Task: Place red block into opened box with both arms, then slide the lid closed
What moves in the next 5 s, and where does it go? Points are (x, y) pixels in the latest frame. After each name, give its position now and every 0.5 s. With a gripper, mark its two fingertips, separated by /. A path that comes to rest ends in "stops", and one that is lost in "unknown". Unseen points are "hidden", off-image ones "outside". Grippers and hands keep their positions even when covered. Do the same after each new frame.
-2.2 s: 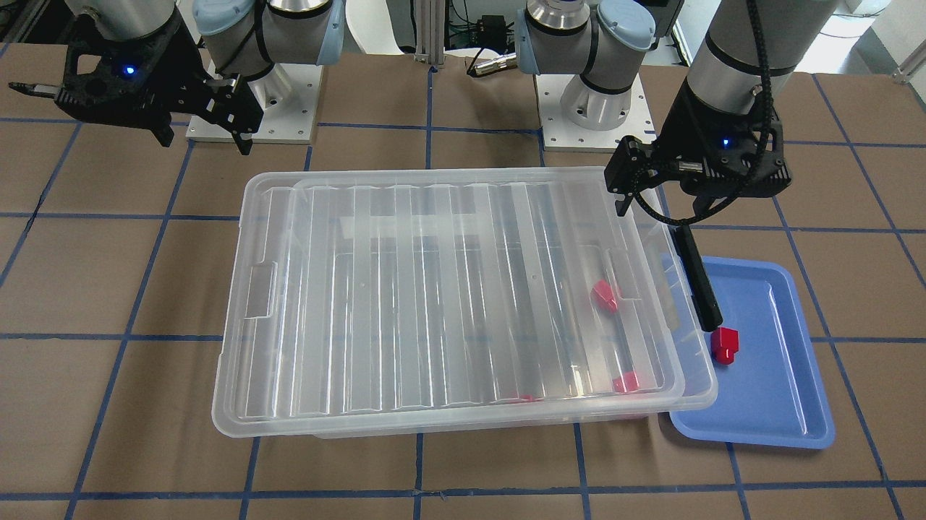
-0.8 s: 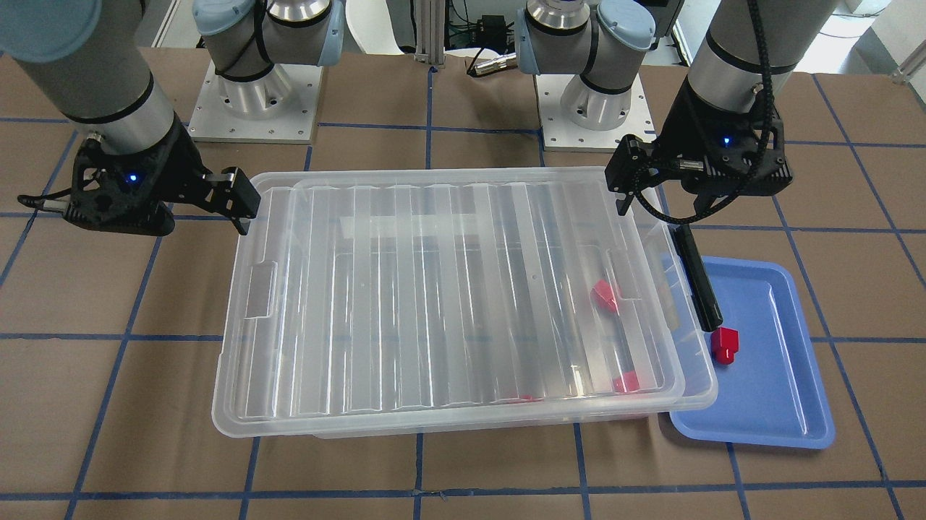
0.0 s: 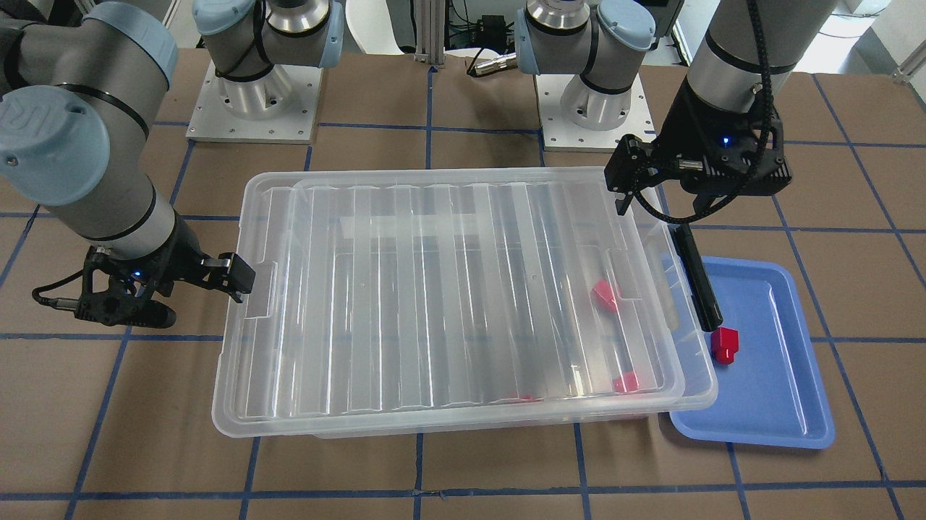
clear plastic lid: (446, 296) (446, 296) (445, 296) (433, 297) (420, 298) (400, 298) (381, 298) (362, 297) (343, 297) (325, 296) (319, 296)
robot's right gripper: (240, 295)/(174, 289) (248, 291)/(184, 285) (251, 297)/(188, 292) (241, 301)/(177, 296) (221, 303)/(157, 299) (200, 303)/(134, 299) (179, 302)/(112, 300) (157, 300)/(90, 298) (143, 297)/(75, 298) (124, 295)/(55, 296) (116, 292)/(47, 293)

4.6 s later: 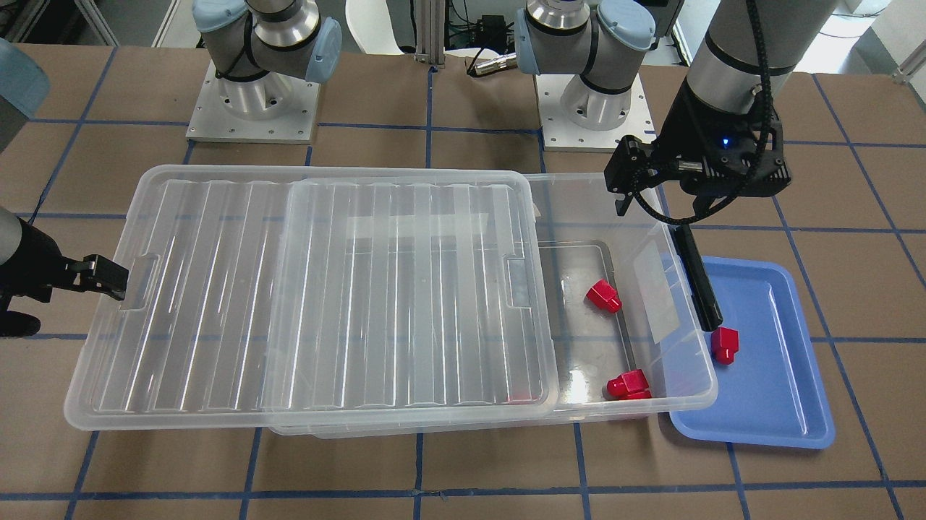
red block: (725, 345) (725, 345) (725, 345) (725, 345) (725, 345) (725, 345) (725, 345) (725, 345) (706, 333) (679, 317) (653, 300)
robot's left gripper: (693, 213)/(621, 211) (693, 212)/(622, 211) (704, 212)/(632, 211) (794, 231)/(725, 225) (797, 289)/(740, 276) (773, 325)/(724, 310) (744, 342)/(701, 329) (731, 345)/(706, 338) (756, 345)/(738, 341) (765, 319)/(743, 315) (670, 289)/(648, 287)
robot's right gripper: (120, 294)/(51, 295) (117, 291)/(48, 292) (121, 273)/(48, 275) (141, 212)/(65, 209) (203, 174)/(127, 167) (221, 166)/(145, 160) (224, 164)/(149, 158) (232, 162)/(158, 159) stops

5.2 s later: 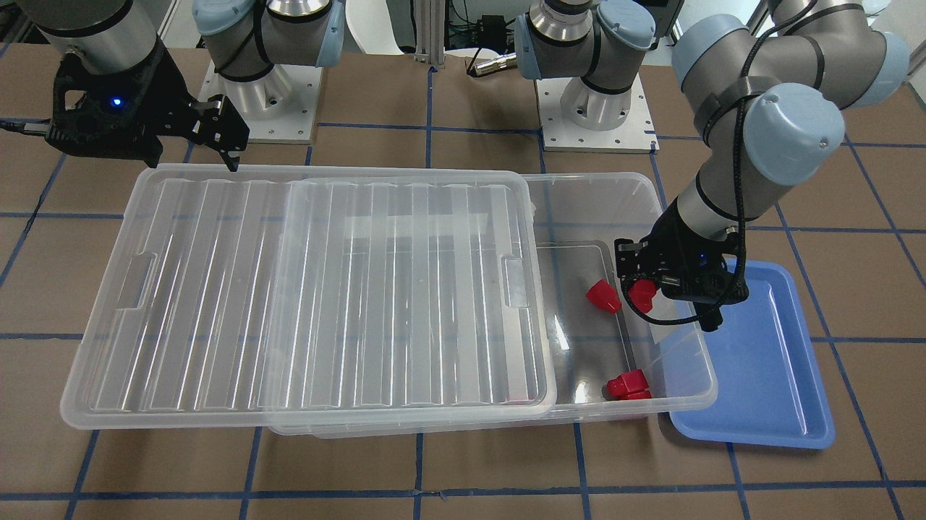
red block: (642, 293) (609, 301) (599, 308) (592, 316) (586, 321) stops
robot's left gripper: (646, 289)/(624, 286) (613, 296)/(592, 294) (604, 305)/(584, 304) (597, 316)/(578, 314) (595, 322)/(575, 320) (628, 326)/(578, 322) (656, 284)/(594, 278) (670, 220)/(600, 213) (672, 224)/(601, 216) (678, 218)/(606, 211) (693, 214)/(620, 208)
robot's right gripper: (233, 166)/(160, 162) (232, 166)/(159, 162) (232, 166)/(159, 163) (234, 167)/(161, 163) (232, 168)/(159, 164) (228, 169)/(155, 165) (182, 176)/(109, 168) (110, 198)/(38, 195) (77, 235)/(9, 237) (96, 252)/(32, 256) (104, 256)/(42, 260)

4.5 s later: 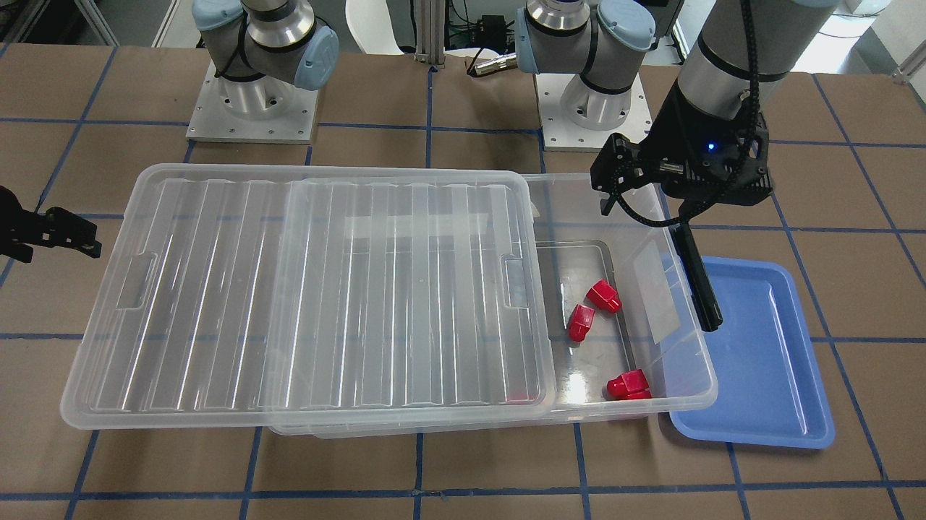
clear plastic lid: (317, 296) (317, 296) (317, 296) (322, 296) (333, 296) (344, 296) (360, 297) (380, 298) (402, 298) (423, 298) (443, 296)
robot's right gripper: (95, 252)/(32, 255) (104, 256)/(42, 260) (110, 259)/(49, 262) (117, 260)/(57, 263) (129, 260)/(72, 260) (144, 263)/(85, 262) (153, 264)/(94, 263) (170, 266)/(111, 264) (188, 269)/(128, 265) (215, 270)/(155, 264) (233, 271)/(174, 262)

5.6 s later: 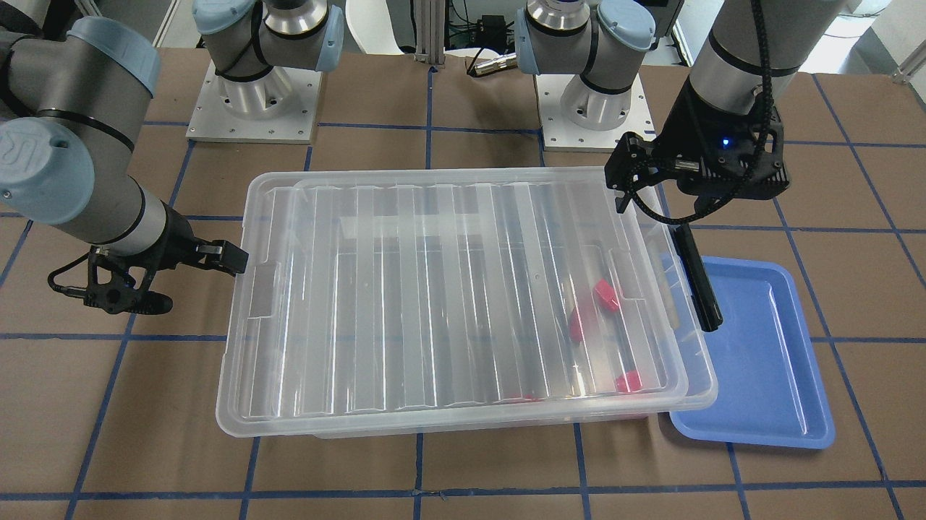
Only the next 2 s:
robot's right gripper: (237, 270)/(177, 262) (213, 258)/(148, 249) (217, 198)/(144, 186) (249, 161)/(176, 151) (230, 154)/(157, 144)

